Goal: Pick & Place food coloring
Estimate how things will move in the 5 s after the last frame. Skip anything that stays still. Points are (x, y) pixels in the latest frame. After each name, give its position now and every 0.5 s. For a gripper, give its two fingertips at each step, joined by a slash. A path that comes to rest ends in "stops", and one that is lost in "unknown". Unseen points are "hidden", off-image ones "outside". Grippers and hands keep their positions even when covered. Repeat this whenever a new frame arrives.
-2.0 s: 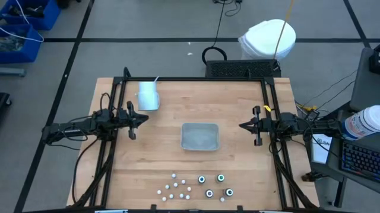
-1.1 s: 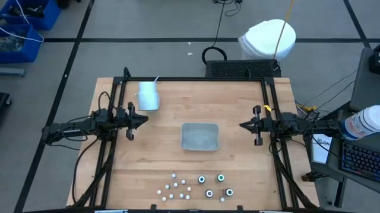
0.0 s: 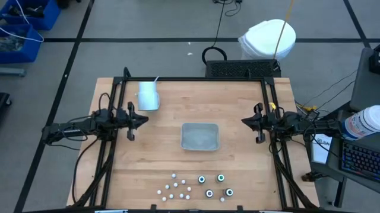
robot's right gripper: (240, 121)/(240, 121) (237, 122)/(237, 122) (236, 122)/(236, 122) (236, 126)/(236, 126) (234, 129)/(234, 129) (233, 140)/(233, 140) (237, 164)/(237, 164) (234, 186)/(234, 185) (235, 196)/(232, 187) (233, 196)/(230, 186) (230, 196)/(227, 184)

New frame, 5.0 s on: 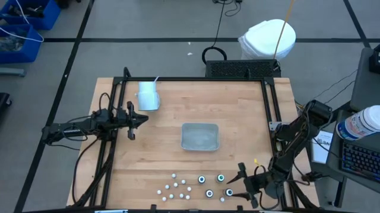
dark food coloring bottle: (228, 192) (228, 192) (228, 192) (228, 193) (230, 193) (236, 182) (229, 154) (209, 142) (191, 127) (183, 127) (185, 127)
robot's right gripper: (230, 196)/(227, 184) (228, 199)/(225, 188) (229, 200)/(225, 190) (228, 198)/(226, 192) (230, 197)/(228, 191) (237, 183)/(235, 177) (230, 154)/(229, 148) (209, 140)/(208, 134) (189, 128)/(189, 122) (180, 129)/(181, 124) (183, 128)/(184, 123)

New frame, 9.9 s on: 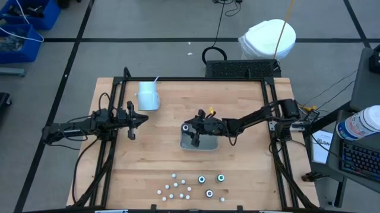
robot's left gripper: (149, 117)/(149, 118) (149, 117)/(149, 118) (149, 117)/(150, 118) (149, 117)/(150, 119) (149, 117)/(150, 118) (149, 115)/(150, 117) (150, 116)/(150, 117) (150, 117)/(150, 118) (151, 119)/(151, 121) (151, 126)/(151, 127) (154, 134)/(154, 136)
robot's right gripper: (182, 130)/(185, 122) (187, 128)/(189, 119) (196, 133)/(196, 125) (205, 133)/(205, 133) (224, 128)/(224, 128) (230, 130)/(230, 130) (235, 125)/(235, 125) stops

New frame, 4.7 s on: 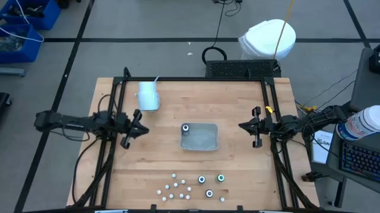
robot's left gripper: (150, 131)/(149, 132) (160, 137)/(160, 139) (175, 155)/(174, 157) (186, 163)/(185, 165) (203, 172)/(202, 174) (204, 180)/(204, 182) (204, 181)/(201, 187) (207, 176)/(200, 188) (207, 179)/(199, 191) (209, 174)/(202, 186) (207, 174)/(201, 185)

